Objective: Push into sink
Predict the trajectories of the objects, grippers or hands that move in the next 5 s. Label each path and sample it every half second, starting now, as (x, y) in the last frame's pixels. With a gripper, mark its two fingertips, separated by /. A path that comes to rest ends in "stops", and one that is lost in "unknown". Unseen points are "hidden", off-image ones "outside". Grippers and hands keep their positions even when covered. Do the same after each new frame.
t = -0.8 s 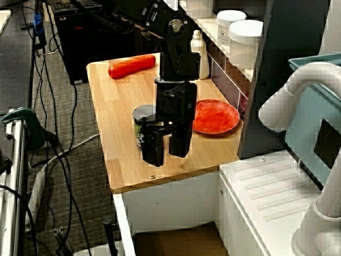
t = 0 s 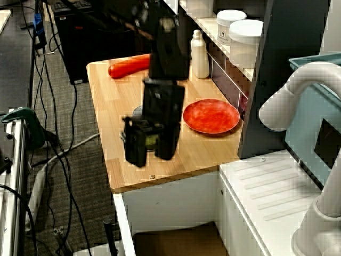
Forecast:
green can: (148, 128) (148, 128) (148, 128) (148, 128) (148, 128) (148, 128) (148, 128) (148, 128) (149, 133) (153, 137) (158, 137)
black robot gripper: (137, 164)/(165, 157) (112, 125)/(148, 121) (102, 78)/(138, 74) (101, 51)/(134, 47) (100, 77)/(130, 70) (101, 110)/(129, 100) (118, 114)/(144, 105) (127, 116)/(153, 107) (112, 140)/(140, 132) (98, 160)/(127, 154) (114, 132)/(142, 127)

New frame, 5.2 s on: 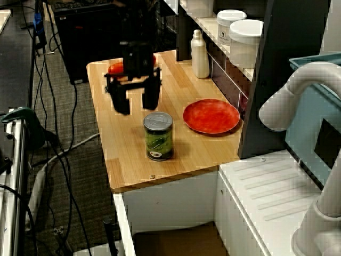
green can: (158, 137) (170, 170) (183, 203) (190, 229) (201, 253) (197, 255) stops
black robot gripper: (124, 113)/(150, 108) (125, 138)/(153, 134) (127, 163)/(157, 160) (126, 181)/(157, 177) (123, 182)/(155, 179) stops

